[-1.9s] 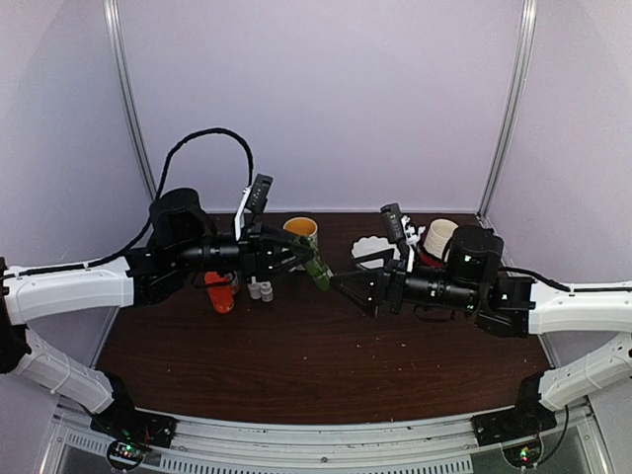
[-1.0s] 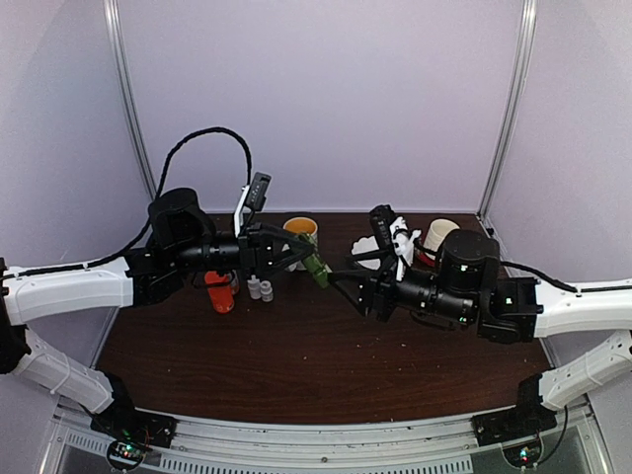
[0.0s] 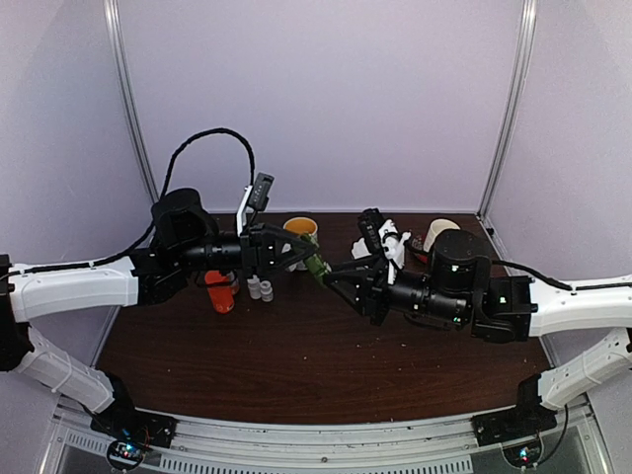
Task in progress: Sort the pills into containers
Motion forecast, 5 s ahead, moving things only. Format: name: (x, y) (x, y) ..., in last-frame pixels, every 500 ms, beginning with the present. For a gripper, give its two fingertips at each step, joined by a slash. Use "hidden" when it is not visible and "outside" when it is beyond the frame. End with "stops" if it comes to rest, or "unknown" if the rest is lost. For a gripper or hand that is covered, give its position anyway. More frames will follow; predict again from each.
green pill organizer: (315, 262) (315, 256) (318, 265) (315, 267) (314, 269) (315, 268) (315, 267) (314, 265) (313, 264) (310, 264) (312, 282)
robot's left gripper: (312, 244)/(313, 249) (312, 240)/(313, 244) (314, 245)/(313, 250) (314, 248)/(312, 254) (315, 250)/(313, 256) (314, 249)/(311, 256) (312, 244)/(310, 251) (308, 240)/(306, 248) (307, 247)/(306, 255) (305, 246)/(309, 249) (308, 260)/(316, 262)
robot's right gripper: (326, 277)/(333, 269) (333, 265)/(335, 263) (334, 268)/(356, 256) (323, 280)/(332, 266) (320, 288)/(325, 277) (321, 285)/(324, 278) (326, 274)/(325, 272) (331, 263)/(326, 264) (349, 249)/(342, 247) (331, 276)/(348, 260) (322, 292)/(337, 278)

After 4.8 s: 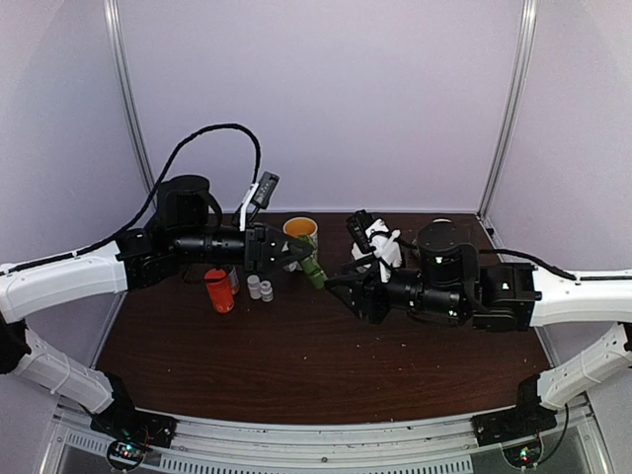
green pill organizer: (310, 264) (314, 302) (317, 335) (319, 339) (322, 340) (321, 342) (320, 343) (319, 339) (320, 334) (320, 330) (323, 338)
robot's left gripper: (304, 246)/(310, 249) (313, 297)/(322, 299) (313, 323)/(322, 324) (315, 329)/(323, 329) (316, 329)/(324, 329) (316, 331)/(324, 331) (315, 332)/(324, 332) (314, 329)/(323, 329) (314, 324)/(322, 325) (314, 322)/(323, 323) (320, 333)/(328, 335)
robot's right gripper: (326, 284)/(341, 270) (321, 319)/(335, 307) (326, 352)/(339, 343) (329, 357)/(341, 350) (331, 357)/(341, 351) (329, 354)/(337, 350) (330, 354)/(333, 352) (332, 349)/(333, 349) (335, 344)/(335, 344) (335, 341)/(335, 341) (353, 337)/(355, 337)

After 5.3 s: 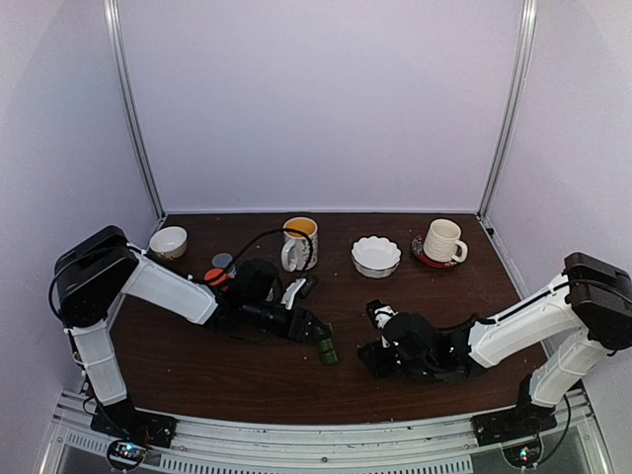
green pill organizer: (326, 345) (327, 345) (327, 345) (327, 345) (327, 340) (327, 334) (328, 329) (331, 340) (329, 339) (327, 309) (325, 282)
robot's left gripper: (321, 334)/(329, 335) (322, 335)/(329, 335) (322, 335)/(329, 334) (322, 335)/(329, 335) (322, 334)/(329, 334) (323, 327)/(330, 327) (322, 319)/(330, 319) (327, 332)/(334, 333) (324, 337)/(329, 337) (320, 270)/(319, 274) (319, 263)/(318, 268)
robot's right gripper: (359, 353)/(369, 349) (335, 354)/(346, 347) (335, 355)/(344, 349) (333, 356)/(341, 350) (338, 351)/(340, 351) (340, 343)/(342, 343) (342, 335)/(343, 335) (383, 330)/(383, 329) (355, 328)/(373, 317) (348, 332)/(365, 311) (327, 307)/(338, 292)

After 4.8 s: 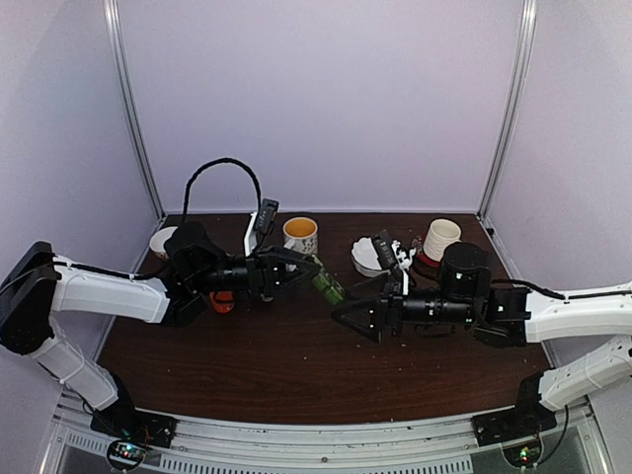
green pill organizer: (325, 281) (326, 283) (330, 288) (348, 294) (344, 296) (337, 296) (329, 301) (320, 305) (320, 306) (322, 306) (319, 315)
robot's left gripper: (319, 263)/(317, 268) (320, 264)/(318, 270) (316, 268)/(314, 280) (294, 269)/(294, 295) (304, 274)/(305, 311) (311, 267)/(311, 318) (319, 277)/(319, 326) (317, 277)/(317, 316) (321, 294)/(320, 315) (322, 298)/(322, 315) (324, 293)/(324, 304)
robot's right gripper: (332, 313)/(344, 294) (327, 301)/(333, 294) (331, 310)/(339, 299) (355, 316)/(364, 298) (359, 304)/(369, 285) (346, 317)/(353, 296) (336, 325)/(341, 305) (331, 325)/(337, 306) (332, 324)/(338, 306) stops

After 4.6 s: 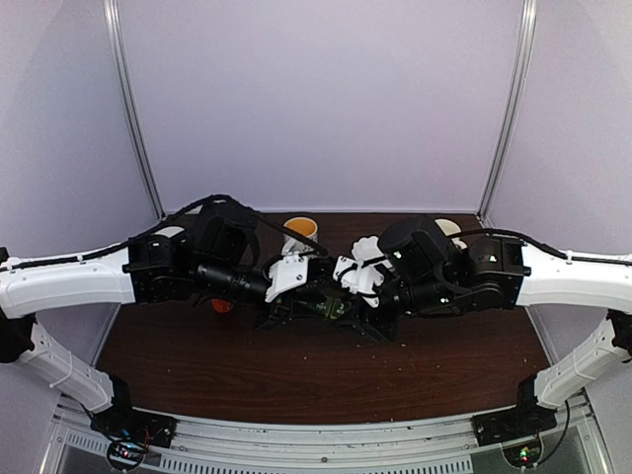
green pill organizer: (322, 306) (318, 318) (315, 329) (323, 311) (332, 271) (330, 249) (324, 243) (319, 239) (316, 239) (312, 247) (310, 251)
robot's left gripper: (323, 299)/(323, 313) (323, 281)/(324, 291) (313, 264)/(319, 296) (281, 263)/(293, 304) (264, 241)/(286, 261) (281, 223)/(294, 237) (297, 212)/(303, 222) (305, 214)/(306, 222) (309, 219)/(308, 223) (305, 220)/(312, 223) (303, 232)/(312, 235)
robot's right gripper: (334, 327)/(339, 307) (336, 338)/(340, 317) (329, 348)/(332, 325) (330, 337)/(335, 316) (337, 292)/(349, 276) (333, 258)/(345, 248) (322, 260)/(333, 251) (320, 261)/(330, 251) (313, 266)/(327, 250) (331, 262)/(348, 247) (320, 250)/(332, 240)

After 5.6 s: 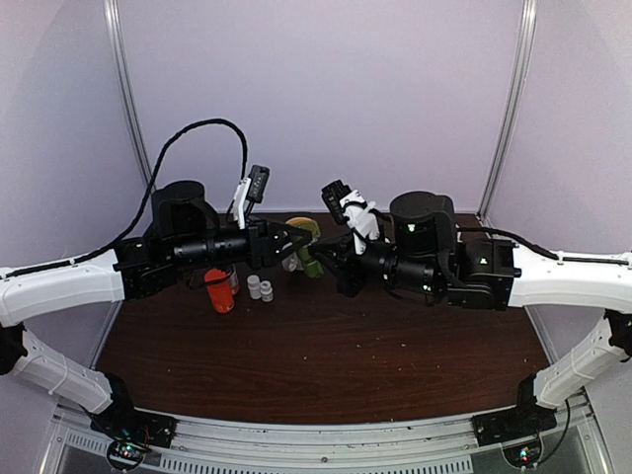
green pill organizer: (309, 252) (311, 253) (312, 256) (314, 259) (316, 263) (317, 264) (318, 262) (319, 259) (320, 257) stops
robot's left gripper: (301, 232)/(310, 236) (305, 233)/(313, 236) (308, 232)/(315, 236) (313, 235)/(317, 241) (316, 234)/(317, 242) (321, 241)/(320, 249) (323, 233)/(320, 242) (322, 232)/(319, 240) (323, 233)/(321, 241) (317, 229)/(315, 247) (317, 241)/(314, 251)
robot's right gripper: (314, 248)/(314, 248) (334, 252)/(334, 252) (338, 259)/(365, 242) (318, 286)/(333, 265) (319, 281)/(323, 270) (320, 284)/(320, 276) (325, 278)/(322, 272) (335, 281)/(328, 268) (324, 287)/(324, 277) (321, 285)/(322, 277) (321, 280)/(321, 272)

